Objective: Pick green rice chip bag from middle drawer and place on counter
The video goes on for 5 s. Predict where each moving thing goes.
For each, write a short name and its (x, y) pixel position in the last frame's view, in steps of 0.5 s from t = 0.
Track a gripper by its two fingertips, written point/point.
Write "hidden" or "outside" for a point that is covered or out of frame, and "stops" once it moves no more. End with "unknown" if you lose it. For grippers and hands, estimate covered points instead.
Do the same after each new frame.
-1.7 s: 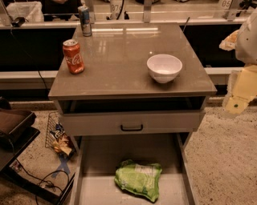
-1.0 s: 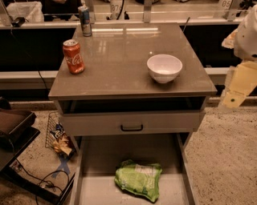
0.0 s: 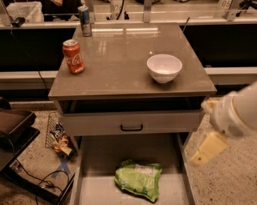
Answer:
robot gripper: (192, 163)/(202, 105) (171, 180)/(186, 123) (151, 197)/(169, 140) (137, 203)/(153, 152) (129, 203)/(144, 158) (126, 203)/(139, 160) (124, 201)/(137, 165) (125, 198)/(137, 169) (126, 192)/(135, 171) (128, 190)/(134, 173) (128, 189)/(134, 173)

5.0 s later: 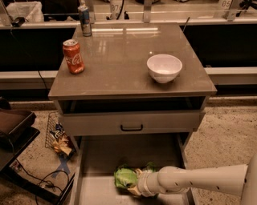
green rice chip bag: (137, 180) (140, 170) (144, 160) (149, 150) (153, 146) (153, 143) (152, 127) (150, 102) (144, 74) (144, 54) (144, 46)
robot gripper: (128, 189)/(134, 173) (132, 178)/(137, 163) (136, 167)/(141, 153) (141, 156)/(146, 143) (146, 153)/(151, 139) (145, 150)/(150, 135) (143, 133)/(149, 117) (138, 108)/(146, 91) (129, 80)/(138, 64) (127, 63)/(136, 45) (127, 56)/(135, 38)

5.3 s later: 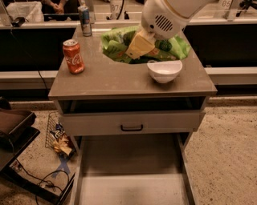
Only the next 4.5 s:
green rice chip bag: (145, 45) (145, 20) (146, 5) (146, 5) (143, 6) (134, 11) (128, 15) (123, 26) (118, 37) (114, 44)
robot gripper: (127, 55)/(136, 37) (130, 29)/(138, 14) (133, 13)/(140, 0) (134, 12)/(140, 0) (131, 12)/(137, 1) (124, 15)/(129, 4) (118, 19)/(124, 8) (115, 26)/(122, 12) (112, 33)/(121, 17) (110, 37)/(120, 19)

